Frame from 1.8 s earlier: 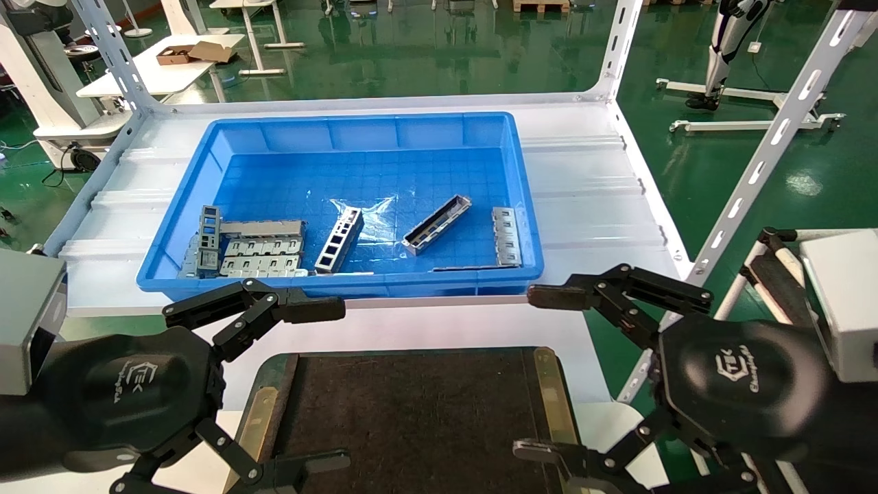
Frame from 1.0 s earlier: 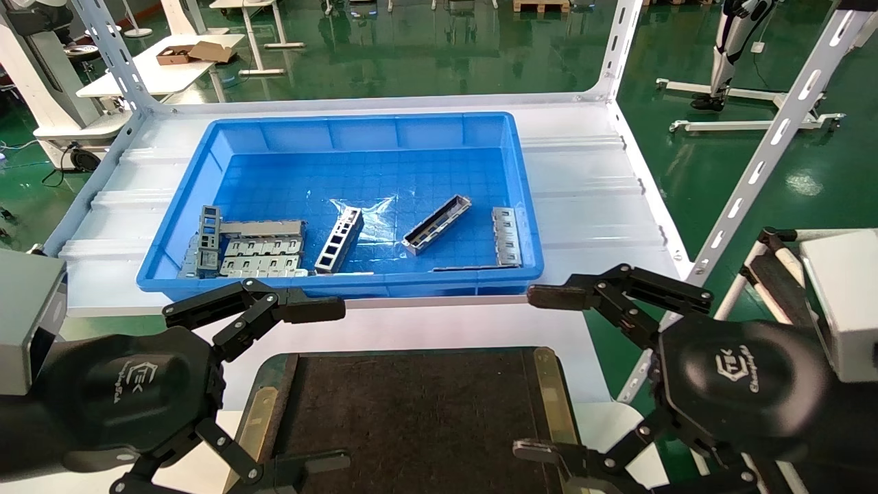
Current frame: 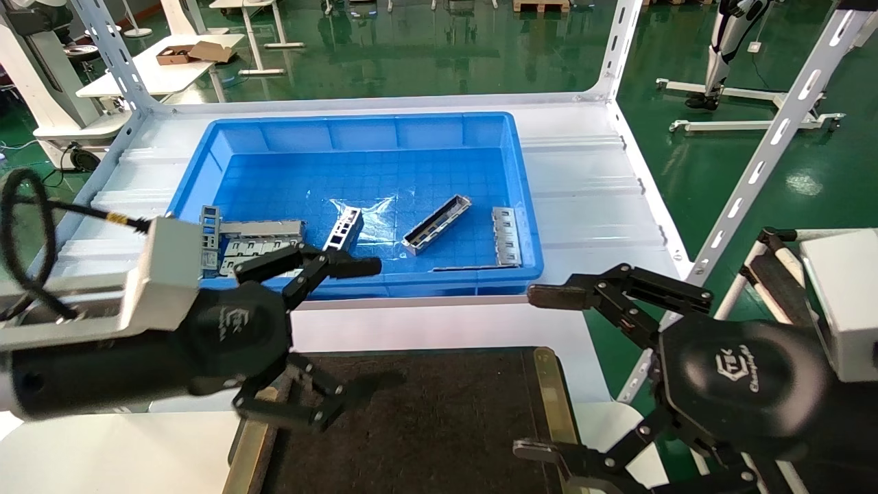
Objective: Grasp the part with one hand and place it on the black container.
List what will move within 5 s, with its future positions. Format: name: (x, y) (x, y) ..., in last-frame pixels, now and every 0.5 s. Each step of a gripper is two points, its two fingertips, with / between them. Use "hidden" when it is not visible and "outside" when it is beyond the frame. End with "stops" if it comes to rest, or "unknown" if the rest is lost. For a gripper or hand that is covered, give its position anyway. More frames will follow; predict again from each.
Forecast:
perforated metal bracket: (438, 224) (438, 224) (438, 224) (438, 224) (438, 224) (438, 224) (437, 224) (439, 224) (452, 200) (460, 186) (450, 256)
robot's left gripper: (374, 344)/(358, 257) (413, 240)/(386, 185) (441, 214)/(410, 172) (455, 222)/(423, 185) (439, 226)/(405, 193) (443, 224)/(410, 194) (444, 220)/(419, 199) (444, 217)/(433, 207) (456, 190)/(447, 183) (452, 151)/(443, 142) (430, 247)/(423, 232)
robot's right gripper: (534, 427)/(541, 310) (534, 427)/(541, 310) (534, 427)/(541, 310) (534, 427)/(541, 310) (534, 427)/(541, 310) (531, 423)/(538, 313) (520, 401)/(526, 327) (514, 375)/(517, 347) (514, 365)/(514, 357) stops

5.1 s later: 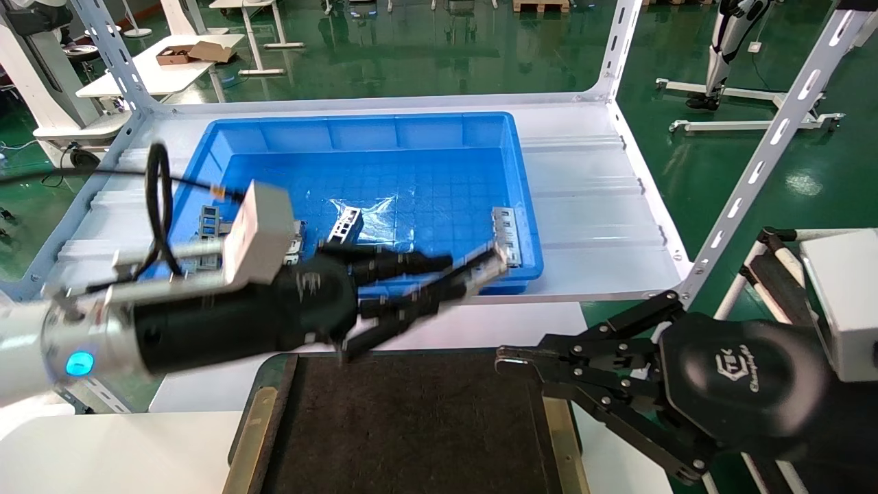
perforated metal bracket: (450, 291) (428, 399) (434, 446) (416, 410) (424, 403) (423, 399) (418, 406) (423, 405) (427, 407) stops
robot's left gripper: (428, 277)/(421, 261) (415, 396)/(408, 381) (423, 427)/(414, 418) (414, 398)/(404, 395) (418, 389)/(409, 388) (417, 387)/(408, 388) (414, 395)/(405, 396) (419, 393)/(408, 395) (425, 389)/(405, 387) (408, 410)/(378, 386) (338, 441)/(314, 380)
robot's right gripper: (514, 364)/(514, 358) (514, 364)/(514, 358) (514, 364)/(514, 358) (514, 364)/(514, 358) (514, 364)/(514, 358) (514, 364)/(514, 358) (514, 364)/(514, 358) (514, 366)/(515, 356) (514, 381)/(518, 343) (523, 408)/(530, 322) (532, 424)/(539, 312)

